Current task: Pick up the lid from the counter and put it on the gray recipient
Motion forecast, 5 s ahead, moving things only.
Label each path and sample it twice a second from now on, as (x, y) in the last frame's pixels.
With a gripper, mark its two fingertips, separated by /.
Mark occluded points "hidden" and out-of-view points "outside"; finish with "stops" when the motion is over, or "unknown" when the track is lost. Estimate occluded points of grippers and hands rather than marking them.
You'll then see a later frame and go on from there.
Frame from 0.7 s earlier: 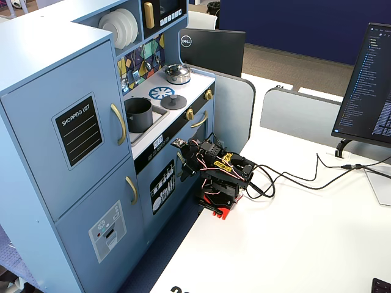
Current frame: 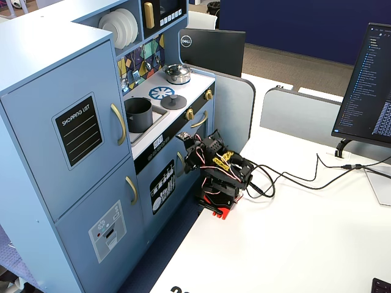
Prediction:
gray round lid with knob: (173, 102) (173, 102) (173, 102) (173, 102) (173, 102) (173, 102) (173, 102) (173, 101) (169, 94) (156, 85) (140, 95)
black robot gripper: (178, 177)/(177, 175) (176, 149)/(175, 146) (173, 129)/(173, 126) (168, 115)/(170, 112) (164, 103)/(168, 99) (162, 102)/(170, 96) (164, 101)/(171, 96) (169, 100)/(173, 96) (165, 92)/(169, 88) (152, 83)/(155, 80) (136, 93)/(139, 89)

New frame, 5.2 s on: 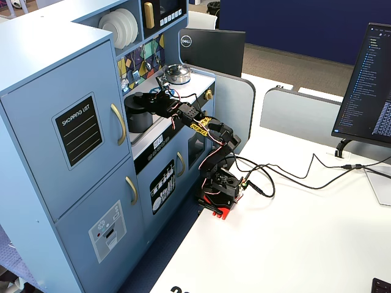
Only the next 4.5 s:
black robot gripper: (134, 99)/(137, 95) (132, 100)/(135, 95) (130, 104)/(133, 98) (130, 105)/(133, 98) (130, 106)/(133, 98) (134, 115)/(138, 105) (161, 145)/(161, 141) (176, 169)/(175, 167) (182, 181)/(181, 179) (183, 181)/(181, 179)

